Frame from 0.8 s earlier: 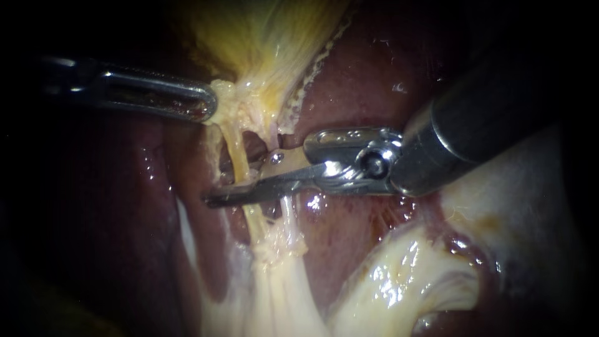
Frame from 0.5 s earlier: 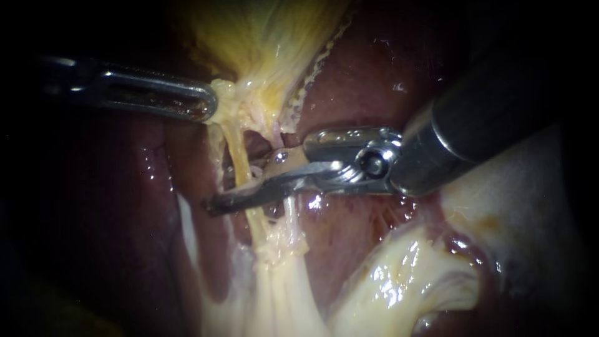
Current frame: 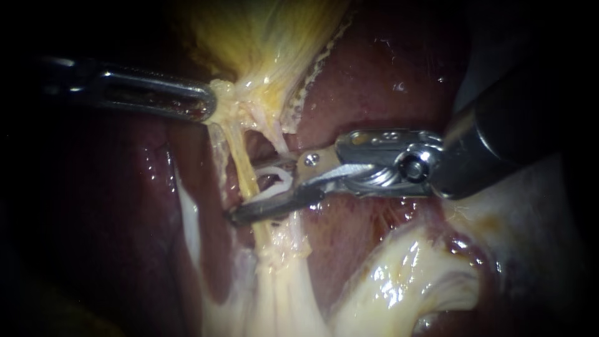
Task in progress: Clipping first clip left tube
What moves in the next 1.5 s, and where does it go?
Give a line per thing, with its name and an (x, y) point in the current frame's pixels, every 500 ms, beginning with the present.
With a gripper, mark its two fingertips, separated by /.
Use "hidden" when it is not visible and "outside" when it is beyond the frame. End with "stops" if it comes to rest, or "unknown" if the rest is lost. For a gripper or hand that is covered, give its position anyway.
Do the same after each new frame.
white surgical clip: (263, 188) (265, 224) (258, 241) (251, 259)
right gripper: (229, 217)/(234, 177) (236, 260)/(232, 218) (228, 275)/(225, 238) (220, 290)/(218, 258)

